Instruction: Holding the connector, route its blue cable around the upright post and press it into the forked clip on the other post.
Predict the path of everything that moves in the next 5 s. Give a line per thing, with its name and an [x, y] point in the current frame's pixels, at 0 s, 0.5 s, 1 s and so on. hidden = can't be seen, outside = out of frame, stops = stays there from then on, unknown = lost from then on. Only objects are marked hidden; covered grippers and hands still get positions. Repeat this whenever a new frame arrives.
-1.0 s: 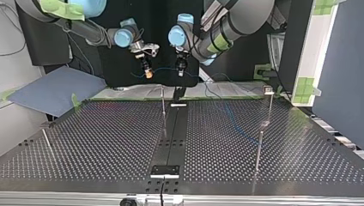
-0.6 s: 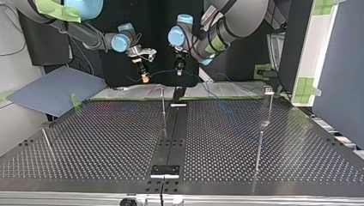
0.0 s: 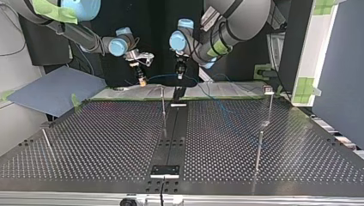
blue cable with connector: [206, 94] [205, 95] [204, 96] [203, 97] [202, 97] [202, 98] [201, 98] [201, 98] stops
robot's left gripper: [180, 78] [179, 79] [179, 81] [178, 81] [177, 82] [174, 83] [175, 87] [177, 89] [177, 93] [178, 95] [180, 97]
robot's right gripper: [144, 82] [142, 84] [139, 87] [138, 88] [134, 88] [134, 90] [133, 91] [133, 92] [132, 93] [132, 95] [131, 97]

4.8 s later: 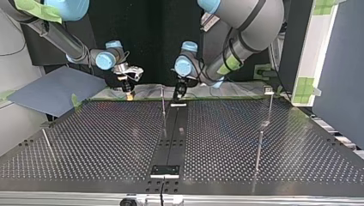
robot's left gripper: [179, 97] [179, 98] [177, 96] [176, 90] [166, 82] [164, 81] [165, 81] [162, 77] [160, 73] [161, 71] [163, 66]

